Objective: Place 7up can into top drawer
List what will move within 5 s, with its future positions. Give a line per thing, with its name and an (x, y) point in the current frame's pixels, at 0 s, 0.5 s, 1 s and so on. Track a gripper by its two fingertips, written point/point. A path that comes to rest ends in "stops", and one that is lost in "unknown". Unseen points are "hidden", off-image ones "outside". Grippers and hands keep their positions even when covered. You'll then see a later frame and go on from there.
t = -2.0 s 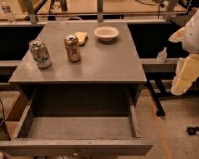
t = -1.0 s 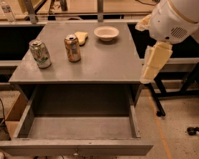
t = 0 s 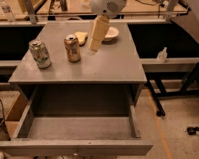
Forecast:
robot gripper with yellow fingers: (91, 53)/(80, 6) (88, 52)/(79, 6) (80, 48)/(74, 6) (69, 47)/(65, 7) (57, 47)/(53, 8) (51, 50)/(48, 11) (50, 52)/(46, 13) (43, 58)/(41, 19) (39, 63)/(37, 24) (35, 59)/(35, 39) (36, 57)/(36, 44)

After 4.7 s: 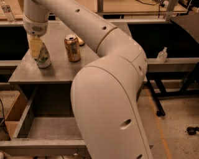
white and green 7up can: (40, 54) (40, 53) (40, 51) (40, 47) (36, 47) (30, 54) (29, 68) (31, 87) (38, 103) (40, 106) (42, 111)
robot gripper with yellow fingers: (35, 57)/(35, 43) (36, 56)/(37, 45) (36, 54)/(37, 43) (36, 49)/(36, 38) (31, 49)/(32, 37) (23, 56)/(25, 43) (21, 70)/(23, 56) (22, 90)/(24, 76) (28, 108)/(30, 95) (31, 112)/(33, 98) (34, 117)/(36, 105)

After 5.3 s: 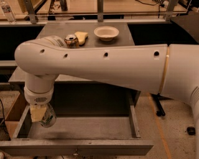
white and green 7up can: (44, 115) (47, 118) (48, 120) (49, 122) (49, 124) (50, 125) (50, 125) (50, 126) stops
robot gripper with yellow fingers: (36, 121)/(38, 109) (40, 124)/(41, 113) (41, 125)/(43, 115) (42, 126)/(44, 116) (44, 128)/(45, 118) (44, 129)/(45, 119) (44, 129)/(45, 119) (45, 133)/(46, 115) (47, 141)/(48, 107) (49, 141)/(49, 107) (55, 141)/(55, 105)

